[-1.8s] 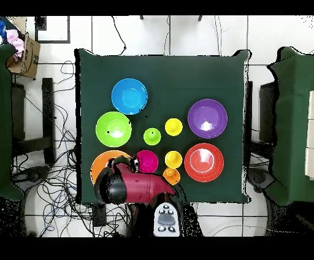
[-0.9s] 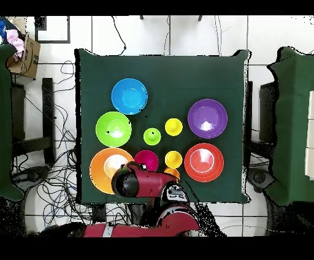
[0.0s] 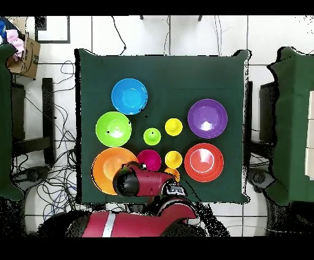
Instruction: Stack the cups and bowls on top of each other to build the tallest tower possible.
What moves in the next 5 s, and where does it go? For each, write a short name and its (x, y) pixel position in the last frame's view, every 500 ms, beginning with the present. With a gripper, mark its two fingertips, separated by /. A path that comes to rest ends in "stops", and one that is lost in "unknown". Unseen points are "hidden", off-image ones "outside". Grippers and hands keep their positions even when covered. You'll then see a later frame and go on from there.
large orange bowl: (115, 171) (116, 171) (114, 171) (112, 171) (109, 172) (108, 172) (109, 170) stops
magenta cup: (149, 161) (149, 161) (147, 162) (145, 163) (143, 165) stops
gripper: (132, 164)/(141, 163) (132, 164)/(141, 163) (131, 164)/(140, 163) (126, 165)/(135, 164) (123, 166)/(132, 166) (122, 164)/(131, 164) (125, 155)/(134, 154) (126, 154)/(135, 154) (118, 160)/(128, 159) (111, 172)/(120, 173) (109, 184)/(118, 186)

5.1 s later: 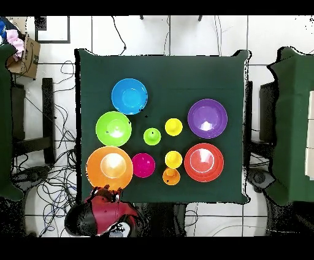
large orange bowl: (110, 169) (110, 169) (110, 169) (110, 170) (111, 175) (112, 176) (108, 170) (101, 167) stops
gripper: (109, 185)/(118, 187) (113, 194)/(122, 197) (119, 189)/(128, 194) (124, 187)/(132, 191) (130, 189)/(138, 193) (130, 190)/(138, 194) (124, 184)/(132, 189) (120, 181)/(128, 185) (119, 181)/(127, 185) (117, 178)/(125, 182) (114, 177)/(123, 182)

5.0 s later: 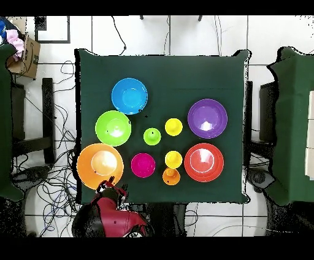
gripper: (114, 177)/(123, 182) (117, 181)/(125, 186) (118, 185)/(126, 189) (116, 183)/(124, 188) (113, 182)/(121, 187) (111, 181)/(119, 186) (111, 182)/(119, 187) (111, 181)/(118, 186) (108, 180)/(116, 185) (109, 175)/(116, 180) (113, 170)/(120, 175)

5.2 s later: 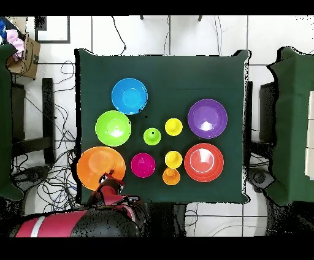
large orange bowl: (101, 169) (101, 169) (101, 169) (101, 168) (101, 167) (101, 165) (99, 164) (98, 159) (96, 157) (88, 157) (84, 156)
lime green bowl: (113, 128) (113, 128) (113, 128) (113, 128) (113, 128) (113, 128) (113, 128) (115, 122) stops
blue bowl: (130, 96) (130, 96) (130, 96) (130, 96) (130, 96) (130, 96) (130, 96) (132, 91) (133, 90) stops
gripper: (113, 170)/(120, 175) (113, 170)/(120, 174) (113, 170)/(120, 174) (113, 170)/(120, 173) (114, 167)/(121, 170) (114, 167)/(121, 170) (114, 166)/(121, 169) (115, 162)/(119, 164) (112, 160)/(114, 161) (107, 161)/(107, 161) (105, 161)/(105, 161)

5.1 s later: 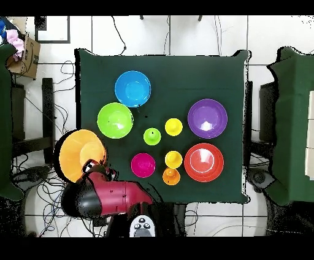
large orange bowl: (82, 156) (82, 148) (83, 137) (85, 125) (93, 122) (101, 122) (103, 121) (104, 119) (106, 120) (108, 121) (109, 120)
gripper: (104, 161)/(104, 161) (105, 157)/(105, 157) (106, 143)/(106, 143) (108, 131)/(108, 131) (115, 129)/(115, 129) (121, 129)/(121, 129) (122, 129)/(122, 129) (123, 126)/(123, 126) (123, 125)/(125, 126) (121, 124)/(129, 128) (121, 121)/(130, 125)

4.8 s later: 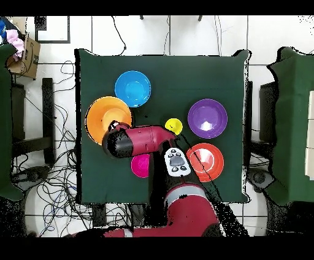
gripper: (121, 123)/(129, 127) (121, 116)/(130, 121) (120, 109)/(130, 114) (115, 109)/(126, 114) (125, 108)/(136, 114) (140, 105)/(150, 111) (139, 91)/(149, 97) (138, 87)/(148, 93) (156, 85)/(166, 92) (176, 84)/(186, 91) (180, 88)/(190, 92)

